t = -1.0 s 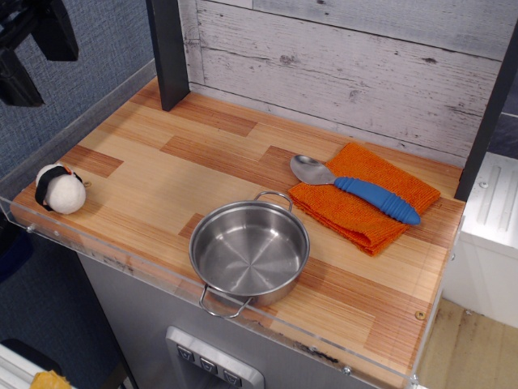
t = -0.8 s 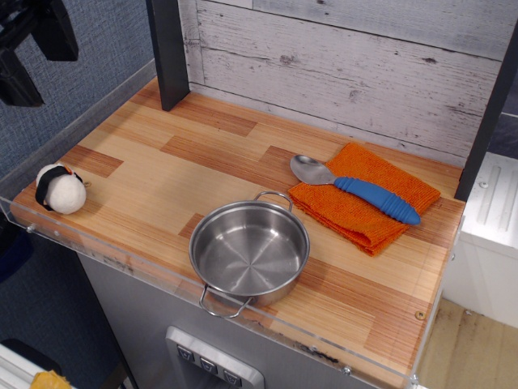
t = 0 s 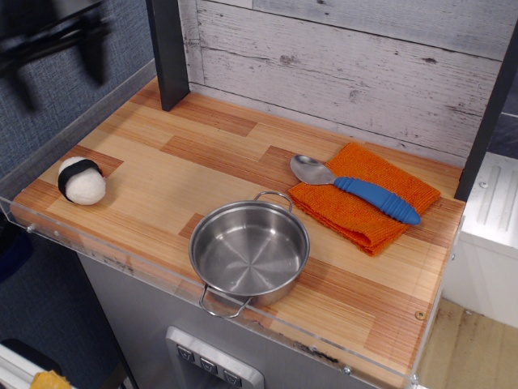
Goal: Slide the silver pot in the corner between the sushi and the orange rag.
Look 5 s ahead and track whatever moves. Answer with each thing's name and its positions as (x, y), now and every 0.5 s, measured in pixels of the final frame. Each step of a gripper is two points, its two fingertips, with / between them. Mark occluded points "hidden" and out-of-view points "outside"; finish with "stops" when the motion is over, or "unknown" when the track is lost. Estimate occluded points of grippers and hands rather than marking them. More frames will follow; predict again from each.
silver pot: (249, 254) (249, 254) (249, 254) (249, 254) (249, 254) (249, 254) (244, 252) (246, 244) (248, 214) (238, 130) (219, 105)
black robot gripper: (31, 110)/(98, 83) (105, 102)/(169, 95) (158, 128)/(218, 142) (158, 166)/(212, 188) (160, 216)/(206, 242) (178, 232)/(212, 254) (188, 238)/(202, 250) (191, 223)/(204, 234) (193, 193)/(206, 202) (180, 130)/(194, 133) (166, 110)/(179, 108)

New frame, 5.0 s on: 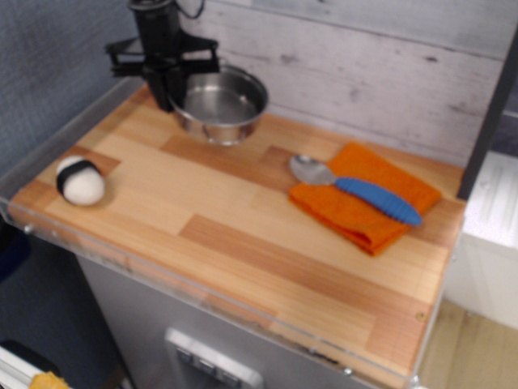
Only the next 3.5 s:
silver pot: (219, 105) (217, 111) (215, 118) (211, 120) stops
black robot gripper: (166, 110)/(179, 108) (167, 120)/(180, 118) (168, 130)/(181, 127) (162, 141)/(184, 135) (150, 144)/(200, 137) (146, 113)/(201, 107) (129, 60)/(191, 53) (129, 35)/(192, 26)

